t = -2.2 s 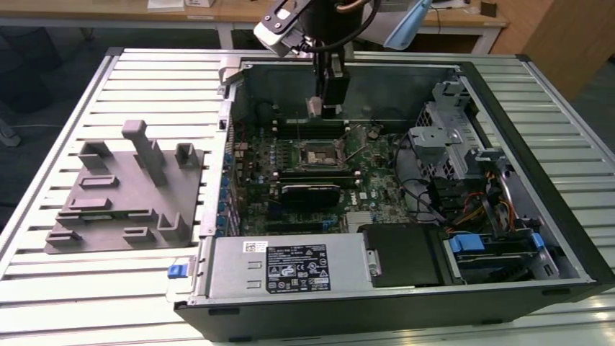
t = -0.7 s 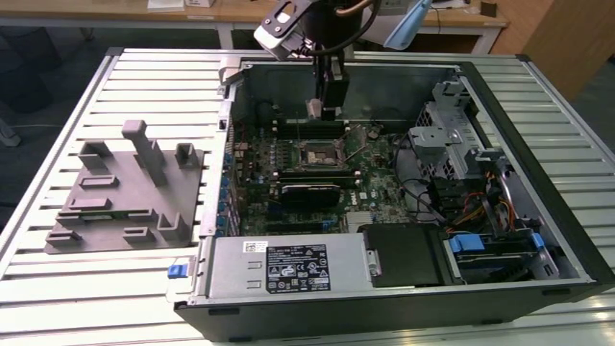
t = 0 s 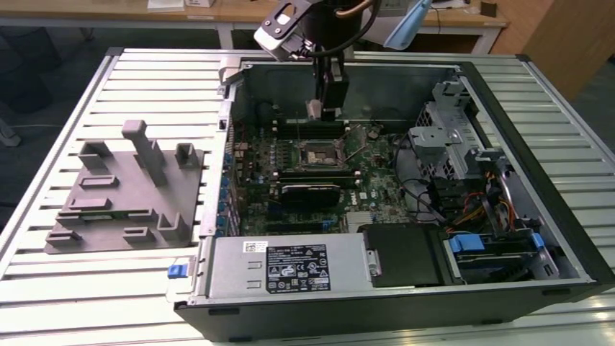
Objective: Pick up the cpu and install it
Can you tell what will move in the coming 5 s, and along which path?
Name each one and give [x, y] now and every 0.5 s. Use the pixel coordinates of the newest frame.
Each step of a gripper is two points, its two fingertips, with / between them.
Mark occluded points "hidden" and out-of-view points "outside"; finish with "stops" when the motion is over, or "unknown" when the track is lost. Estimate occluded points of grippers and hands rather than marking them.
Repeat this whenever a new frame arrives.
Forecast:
silver square CPU: [321, 110] [321, 110] [321, 111] [321, 112] [321, 113] [321, 114] [321, 116] [321, 117] [321, 118] stops
gripper: [326, 125]/[322, 107] [326, 126]/[322, 108] [326, 127]/[322, 109] [326, 127]/[322, 109] [326, 128]/[321, 110] [326, 131]/[322, 113] [326, 132]/[322, 114] [326, 133]/[322, 115] [326, 133]/[322, 115] [327, 135]/[323, 117] [328, 137]/[324, 119]

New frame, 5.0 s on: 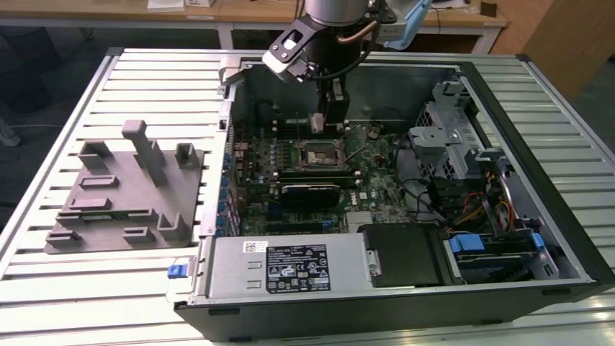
silver square CPU: [323, 123] [323, 125] [324, 127] [324, 128] [325, 130] [325, 131] [326, 132] [326, 134] stops
gripper: [328, 137]/[324, 119] [328, 140]/[324, 122] [328, 141]/[325, 124] [328, 144]/[325, 126] [328, 145]/[325, 127] [328, 146]/[325, 128] [329, 146]/[325, 129] [330, 148]/[327, 131] stops

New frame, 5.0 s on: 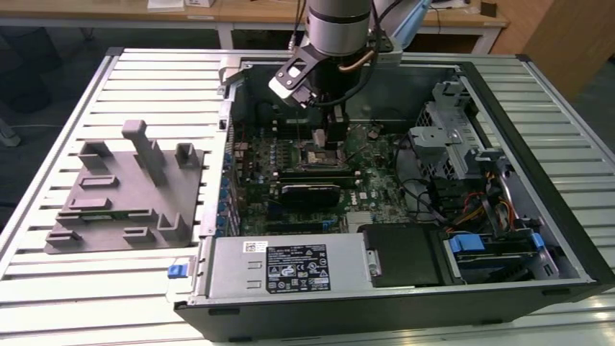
silver square CPU: [326, 137] [325, 139] [325, 140] [324, 142] [324, 143] [323, 145] [322, 147] [321, 149] stops
gripper: [329, 152]/[326, 135] [329, 154]/[326, 137] [329, 156]/[325, 138] [329, 156]/[325, 139] [328, 157]/[325, 140] [326, 158]/[323, 141] [325, 161]/[322, 144] stops

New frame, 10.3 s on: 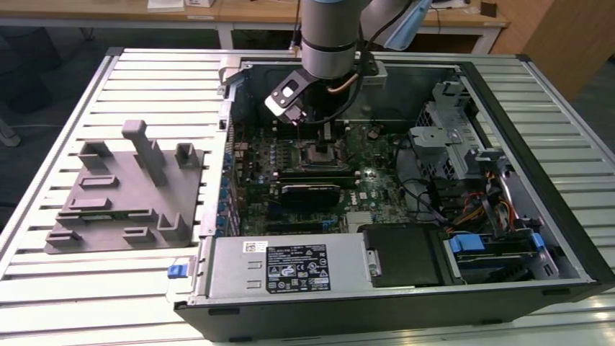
gripper: [320, 156]/[320, 153] [320, 153]/[320, 153] [321, 151]/[321, 151] [321, 149]/[321, 149] [321, 148]/[321, 147] [321, 147]/[321, 147] [321, 147]/[321, 146] [321, 146]/[321, 146] [321, 145]/[321, 144] [322, 141]/[322, 141] [322, 137]/[322, 137]

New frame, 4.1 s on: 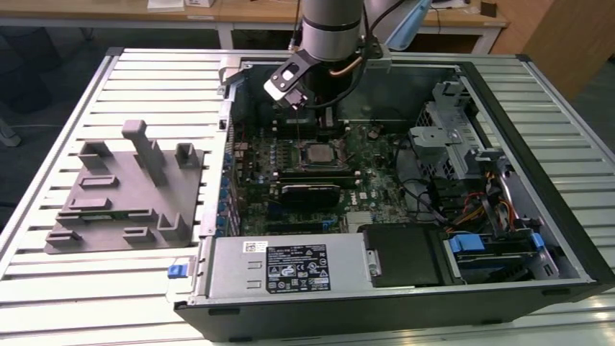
gripper: [322, 144]/[322, 144] [322, 141]/[322, 140] [323, 137]/[323, 137] [323, 137]/[323, 137] [323, 138]/[323, 138] [324, 139]/[324, 139] [328, 139]/[328, 139] [328, 135]/[328, 135] [328, 135]/[328, 134] [331, 135]/[331, 134] [335, 135]/[335, 134]

